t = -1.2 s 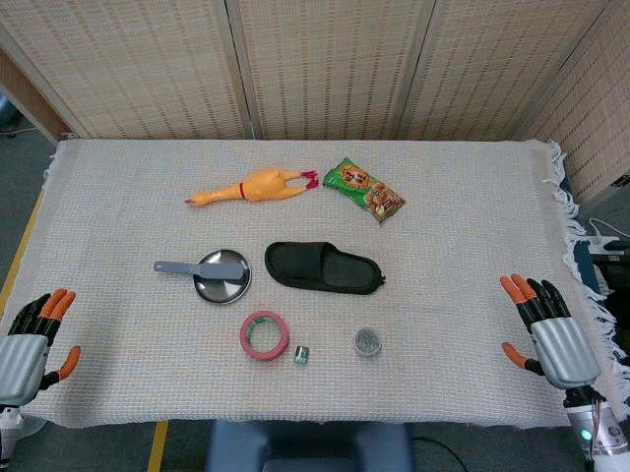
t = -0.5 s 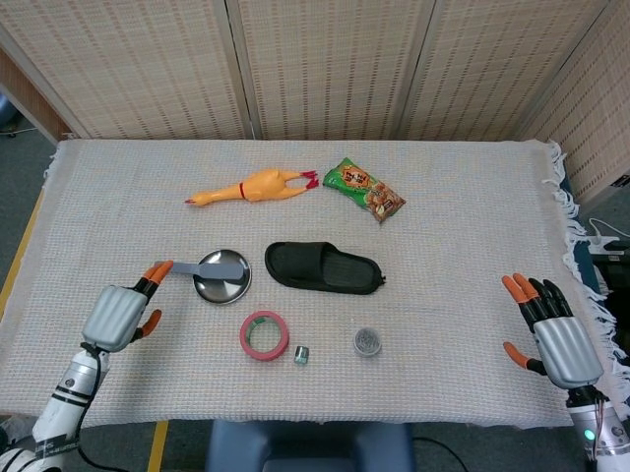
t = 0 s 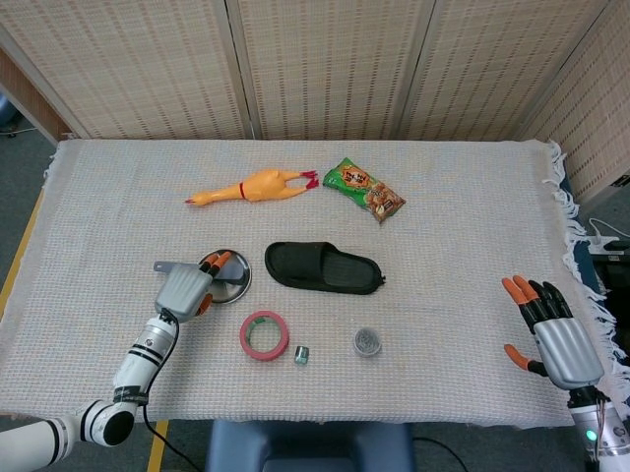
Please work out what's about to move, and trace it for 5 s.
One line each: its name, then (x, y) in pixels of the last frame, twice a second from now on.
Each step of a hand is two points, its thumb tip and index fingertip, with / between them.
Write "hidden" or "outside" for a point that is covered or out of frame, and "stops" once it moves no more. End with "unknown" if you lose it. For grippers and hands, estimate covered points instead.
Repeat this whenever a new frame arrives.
grey shoe brush: (199, 269) (199, 269) (197, 268) (195, 269) (197, 267) (207, 259) (231, 252) (260, 253) (282, 252) (273, 247) (292, 263)
left robot hand: (210, 296)/(228, 254) (217, 291)/(232, 257) (219, 281)/(229, 261) (218, 281)/(226, 261) (219, 280)/(229, 258) (228, 274)/(238, 249) (252, 266)/(261, 240) (281, 267)/(290, 242) (302, 268)/(314, 245) (293, 263)/(304, 240) (314, 281)/(327, 259)
right robot hand: (506, 346)/(504, 279) (507, 347)/(503, 280) (507, 348)/(503, 281) (507, 349)/(502, 282) (499, 347)/(490, 283) (462, 328)/(439, 279) (416, 306)/(383, 274) (399, 307)/(367, 279) (399, 307)/(368, 279) stops

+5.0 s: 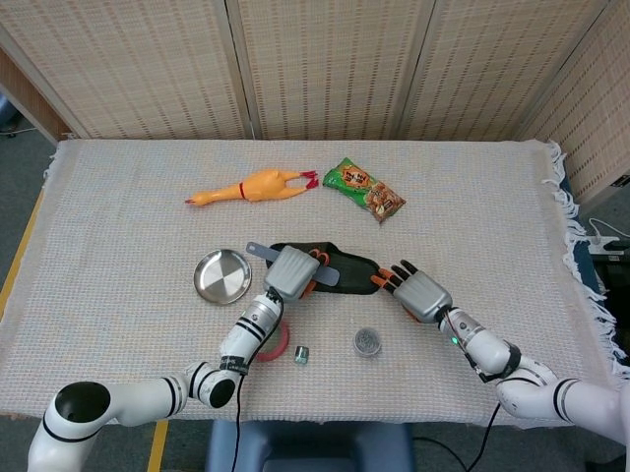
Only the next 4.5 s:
grey shoe brush: (292, 263) (277, 256) (266, 253) (277, 258) (260, 256) (229, 258) (209, 265) (194, 273) (201, 266) (202, 265)
left robot hand: (314, 281)/(327, 259) (299, 270)/(309, 245) (289, 265)/(297, 241) (299, 270)/(309, 246) (284, 267)/(294, 242) (255, 270)/(265, 246) (237, 276)/(246, 254) (222, 282)/(231, 263) (225, 288)/(239, 259) (213, 292)/(231, 252)
right robot hand: (403, 305)/(372, 277) (404, 303)/(372, 275) (405, 302)/(374, 273) (406, 303)/(375, 275) (406, 301)/(374, 273) (417, 295)/(384, 257) (422, 300)/(389, 259) (426, 310)/(392, 266) (431, 309)/(396, 265) (453, 313)/(425, 262)

